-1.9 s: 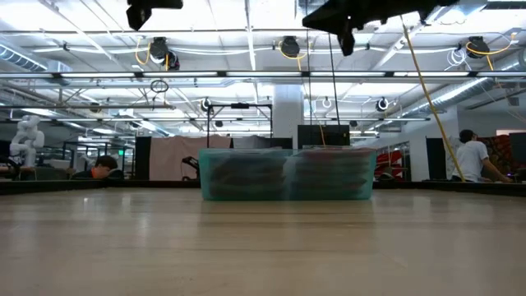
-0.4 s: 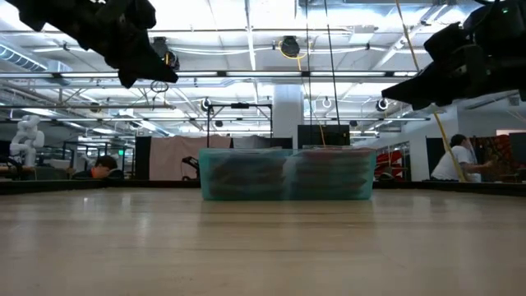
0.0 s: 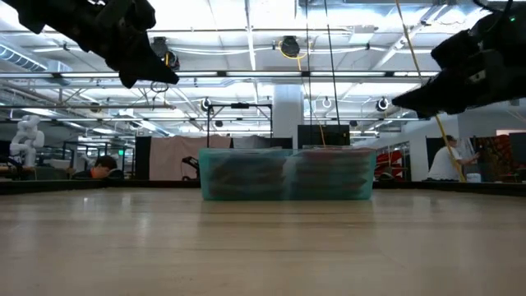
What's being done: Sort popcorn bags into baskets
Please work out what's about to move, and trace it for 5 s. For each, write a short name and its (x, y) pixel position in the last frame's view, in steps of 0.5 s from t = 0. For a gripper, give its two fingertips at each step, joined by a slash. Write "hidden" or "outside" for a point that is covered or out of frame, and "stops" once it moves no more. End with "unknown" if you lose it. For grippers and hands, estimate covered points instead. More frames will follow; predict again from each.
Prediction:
robot's left gripper: (178, 81)/(178, 81) (182, 73)/(182, 73) (184, 71)/(184, 71) (184, 71)/(184, 71) (184, 71)/(184, 71) (180, 56)/(180, 56) (178, 53)/(178, 53) (155, 77)/(155, 77) (134, 85)/(134, 85) (119, 48)/(119, 48) (116, 61)/(114, 60)
robot's right gripper: (393, 99)/(393, 99) (392, 83)/(392, 83) (399, 88)/(399, 88) (406, 94)/(406, 94) (407, 93)/(407, 93) (406, 85)/(406, 85) (411, 87)/(411, 87) stops

